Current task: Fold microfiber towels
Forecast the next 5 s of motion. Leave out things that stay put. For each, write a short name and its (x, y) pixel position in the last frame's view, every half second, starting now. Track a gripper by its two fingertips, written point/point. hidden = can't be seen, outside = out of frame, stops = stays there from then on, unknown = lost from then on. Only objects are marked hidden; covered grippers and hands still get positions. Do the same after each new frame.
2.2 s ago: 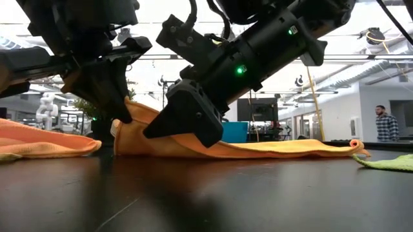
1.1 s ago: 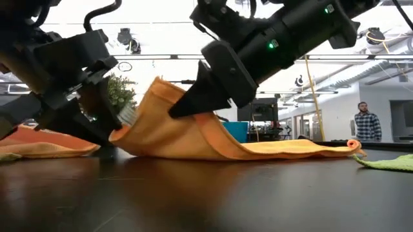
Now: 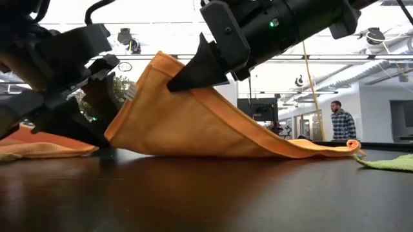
light orange microfiber towel: (200, 122) (200, 122) (205, 124) (198, 114) (186, 92) (210, 99) (236, 113) (239, 123) (243, 133) (245, 135) (247, 131)
left gripper: (110, 146)/(125, 122) (116, 154)/(121, 133) (119, 144)/(122, 140) (91, 104)/(94, 100) (46, 57)/(51, 49) (97, 67)/(102, 61) (161, 90)/(165, 87) (175, 107)/(179, 104) (189, 124)/(193, 121) (196, 123)/(199, 120) (198, 109)/(201, 106)
right gripper: (168, 88)/(170, 84) (168, 88)/(170, 84) (171, 92)/(173, 89) (168, 81)/(171, 77) (219, 58)/(222, 51) (233, 56)/(236, 50) (238, 65)/(241, 60) (252, 88)/(255, 84) (265, 111)/(268, 108) (268, 116)/(271, 113) (265, 110)/(268, 107)

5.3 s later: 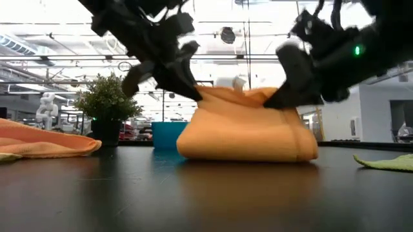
light orange microfiber towel: (248, 129) (259, 136) (263, 146) stops
left gripper: (199, 101)/(202, 98) (219, 116)/(221, 113) (216, 131)/(220, 124) (214, 116)/(219, 108) (209, 106)/(216, 98) (203, 105)/(212, 98) (204, 106)/(213, 100) (210, 117)/(218, 107) (218, 134)/(226, 118) (226, 152)/(233, 129) (229, 157)/(234, 136)
right gripper: (263, 106)/(266, 103) (280, 122)/(283, 119) (290, 140)/(292, 137) (279, 115)/(281, 112) (272, 101)/(274, 98) (272, 100)/(274, 98) (272, 97)/(274, 95) (272, 97)/(274, 94) (274, 97)/(274, 93) stops

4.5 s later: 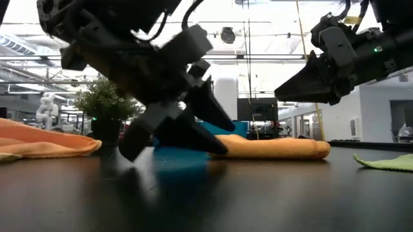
light orange microfiber towel: (267, 148) (265, 148) (262, 148) (261, 143) (259, 138) (257, 132) (243, 128) (234, 128) (230, 126) (218, 128) (201, 122)
left gripper: (226, 152)/(233, 129) (229, 157)/(234, 136) (227, 157)/(230, 143) (226, 147)/(229, 137) (225, 136)/(228, 129) (225, 124)/(228, 120) (225, 116)/(230, 102) (232, 118)/(235, 106) (236, 119)/(237, 112) (220, 123)/(222, 118) (205, 112)/(207, 107)
right gripper: (276, 97)/(275, 92) (277, 98)/(275, 91) (283, 107)/(281, 102) (279, 120)/(280, 109) (272, 134)/(277, 115) (265, 148)/(274, 120) (250, 133)/(257, 125) (241, 131)/(246, 125) (237, 128)/(241, 123) (241, 134)/(247, 119) (244, 140)/(246, 122)

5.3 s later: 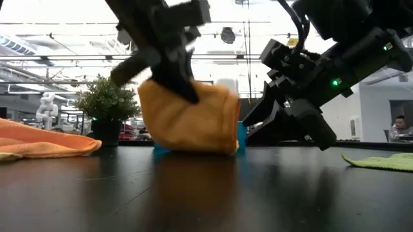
light orange microfiber towel: (190, 117) (186, 95) (183, 73) (181, 61) (182, 60) (189, 67) (203, 81) (203, 80) (203, 75) (222, 78) (225, 79)
left gripper: (196, 102)/(198, 98) (191, 74)/(193, 70) (186, 45)/(188, 41) (183, 29)/(185, 26) (183, 29)/(185, 26) (183, 39)/(185, 36) (185, 64)/(187, 61) (179, 72)/(181, 69) (178, 67)/(180, 64) (191, 49)/(192, 47) (216, 62)/(218, 59)
right gripper: (245, 142)/(243, 124) (233, 112)/(232, 99) (220, 82)/(221, 75) (207, 69)/(211, 65) (203, 83)/(207, 78) (211, 83)/(214, 80) (228, 84)/(231, 81) (221, 70)/(224, 68) (220, 64)/(222, 62) (225, 59)/(227, 56) (226, 57)/(228, 55)

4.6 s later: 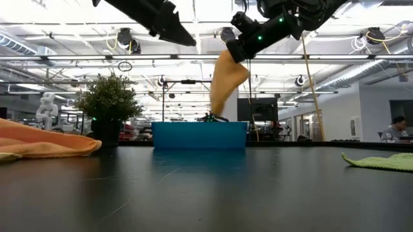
light orange microfiber towel: (226, 79) (225, 79) (224, 79) (223, 80) (215, 84) (205, 89) (203, 99) (204, 110) (204, 111) (203, 110) (205, 114)
left gripper: (194, 45)/(196, 43) (221, 66)/(223, 63) (225, 75)/(228, 66) (226, 81)/(231, 72) (210, 86)/(213, 82) (189, 85)/(191, 82) (181, 94)/(183, 91) (182, 108)/(184, 105) (181, 110)/(183, 108) (180, 110)/(182, 108) (177, 113)/(179, 107)
right gripper: (226, 58)/(228, 55) (226, 57)/(228, 55) (226, 57)/(228, 55) (226, 58)/(228, 55) (227, 67)/(229, 64) (225, 77)/(227, 74) (224, 87)/(226, 84) (224, 99)/(226, 96) (224, 98)/(226, 96) (224, 100)/(226, 97) (225, 105)/(228, 102)

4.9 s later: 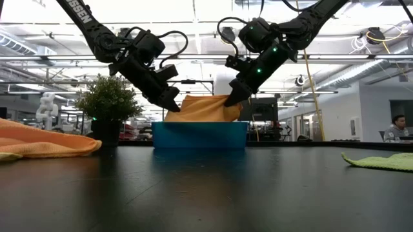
light orange microfiber towel: (203, 113) (213, 117) (212, 119) (209, 125) (209, 127) (209, 129) (209, 129) (208, 129) (207, 130) hidden hidden
left gripper: (178, 111)/(180, 110) (173, 117)/(176, 97) (175, 115)/(177, 96) (181, 111)/(183, 109) (188, 106)/(190, 103) (195, 100)/(197, 98) (203, 121)/(206, 119) (197, 131)/(202, 129) (192, 131)/(197, 129) (197, 126)/(202, 124) (202, 125)/(206, 123)
right gripper: (225, 105)/(227, 102) (226, 105)/(229, 102) (225, 108)/(228, 106) (227, 124)/(231, 119) (234, 112)/(237, 108) (241, 100)/(243, 97) (254, 93)/(255, 91) (258, 94)/(260, 91) stops

